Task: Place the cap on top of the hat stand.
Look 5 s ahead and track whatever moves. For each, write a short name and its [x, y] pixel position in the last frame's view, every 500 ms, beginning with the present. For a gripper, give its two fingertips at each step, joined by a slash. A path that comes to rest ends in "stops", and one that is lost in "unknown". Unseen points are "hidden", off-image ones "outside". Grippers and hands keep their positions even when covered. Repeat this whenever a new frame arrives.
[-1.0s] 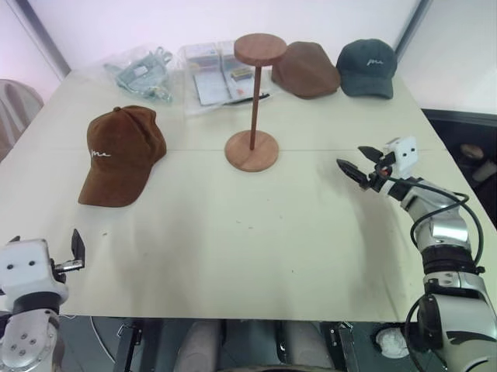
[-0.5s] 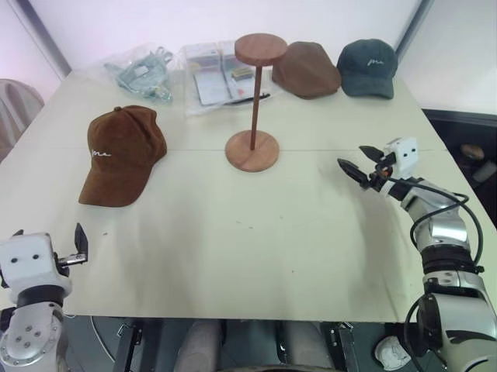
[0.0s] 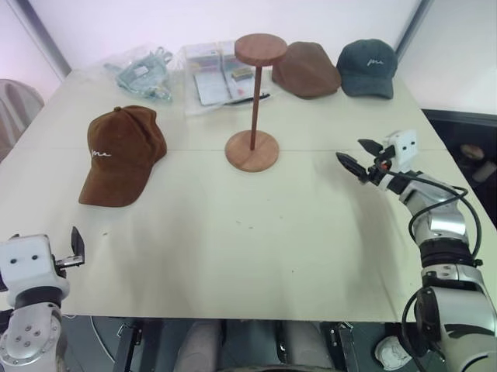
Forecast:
brown baseball cap with white logo: [122, 156] [122, 156] [122, 156] [122, 156] [122, 156] [122, 156] [127, 156] [130, 155] [146, 146] [92, 56] [153, 10]
left gripper: [17, 234]/[74, 226] [12, 233]/[69, 226] [5, 225]/[62, 226] [30, 217]/[65, 246] [62, 192]/[75, 226] [61, 181]/[78, 212] [64, 174]/[84, 201] [82, 184]/[85, 189] [96, 171]/[99, 176] [45, 115]/[49, 118] [105, 59]/[109, 63]
right gripper: [357, 140]/[335, 153] [346, 139]/[327, 155] [312, 147]/[304, 175] [305, 138]/[295, 166] [301, 136]/[290, 164] [299, 131]/[289, 159] [301, 129]/[289, 157] [299, 129]/[288, 159] [298, 130]/[287, 159] [298, 130]/[287, 160] [312, 125]/[299, 153]

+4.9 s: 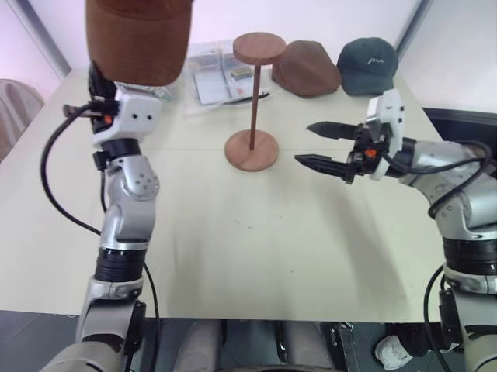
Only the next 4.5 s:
brown baseball cap with white logo: [140, 11] [208, 4] [260, 19] [266, 45] [270, 68] [269, 84] [261, 95] stops
left gripper: [92, 61]/[96, 65] [158, 48]/[162, 52] [206, 65]/[210, 69] [211, 100]/[215, 104] [219, 126]/[222, 130] [221, 138]/[231, 145] [212, 147]/[242, 164] [190, 163]/[223, 174] [137, 166]/[177, 173] [82, 192]/[130, 195]
right gripper: [306, 128]/[294, 157] [338, 111]/[320, 140] [345, 110]/[324, 140] [347, 114]/[326, 143] [351, 115]/[332, 145] [353, 117]/[335, 147] [353, 118]/[335, 148] [350, 118]/[332, 147] [353, 126]/[334, 150] [362, 143]/[342, 163]

